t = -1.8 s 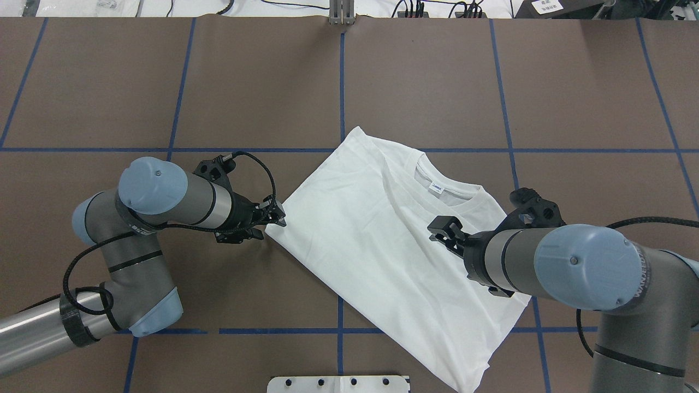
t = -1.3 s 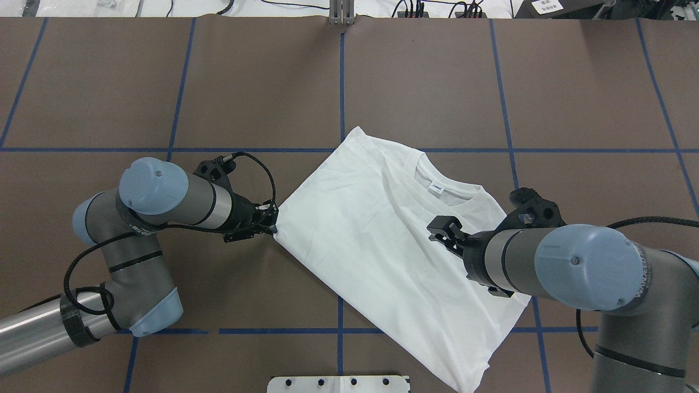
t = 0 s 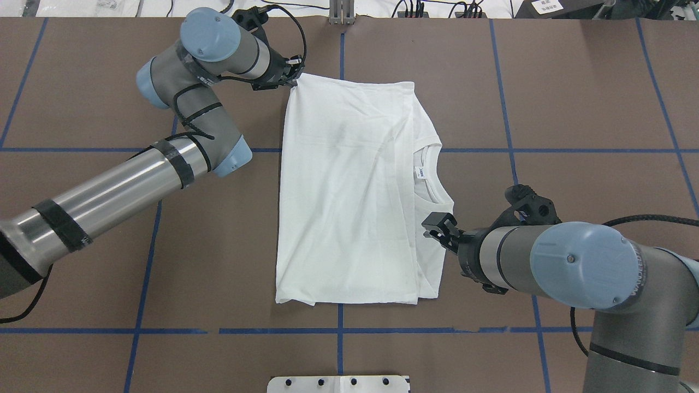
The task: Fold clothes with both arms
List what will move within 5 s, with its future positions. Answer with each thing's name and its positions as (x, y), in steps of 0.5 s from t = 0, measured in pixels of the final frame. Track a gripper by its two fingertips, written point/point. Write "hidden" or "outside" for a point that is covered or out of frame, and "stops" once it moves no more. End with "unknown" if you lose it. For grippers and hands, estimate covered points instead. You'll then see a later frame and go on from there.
robot's left gripper: (294, 83)/(294, 83) (293, 78)/(302, 74) (266, 92)/(289, 81) (262, 95)/(284, 85) stops
robot's right gripper: (429, 233)/(463, 268) (422, 239)/(456, 273) (398, 258)/(432, 287) (392, 274)/(424, 302) (392, 277)/(419, 301) (404, 289)/(409, 294) (411, 280)/(411, 281) (432, 281)/(432, 281) (432, 293)/(432, 293) (417, 277)/(439, 292) (412, 268)/(430, 286)

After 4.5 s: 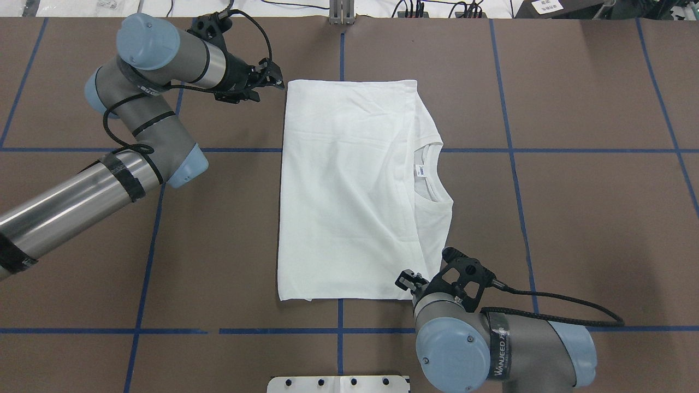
robot's left gripper: (260, 97)/(282, 86) (259, 98)/(281, 87) (259, 98)/(281, 87) (259, 99)/(282, 88) (259, 99)/(282, 88) (257, 100)/(280, 89) (257, 100)/(280, 89) (259, 126)/(281, 112) (267, 208)/(289, 192) (272, 282)/(296, 266) (275, 300)/(296, 286)
robot's right gripper: (417, 277)/(439, 292) (412, 268)/(430, 286) (413, 264)/(432, 285) (416, 271)/(437, 293) (417, 273)/(438, 295) (420, 276)/(436, 293) (425, 285)/(427, 288) stops

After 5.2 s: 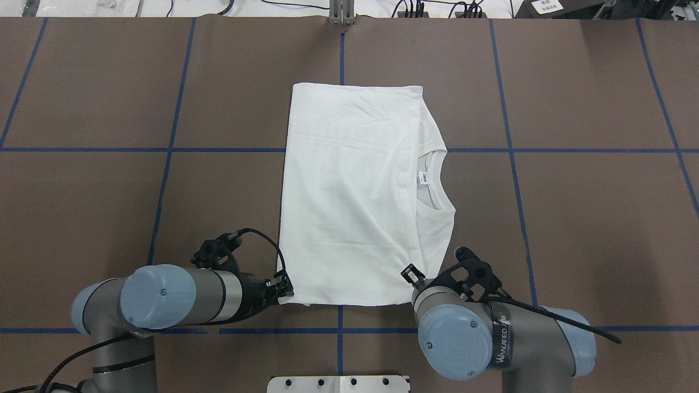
white t-shirt: (363, 196) (363, 196) (358, 217) (348, 209) (347, 204) (346, 198) stops
robot's left gripper: (277, 298)/(293, 288) (293, 292)/(294, 292) (305, 329)/(306, 328) (299, 247)/(300, 247) (281, 176)/(281, 176) (249, 131)/(260, 125) (206, 105)/(236, 93) (131, 88)/(166, 88) outside/(35, 60) outside outside
robot's right gripper: (425, 284)/(427, 286) (424, 283)/(426, 286) (432, 291)/(435, 294) (422, 231)/(424, 234) (405, 162)/(407, 164) (392, 113)/(406, 122) (442, 80)/(476, 95) (543, 64)/(581, 75) (668, 53)/outside outside outside

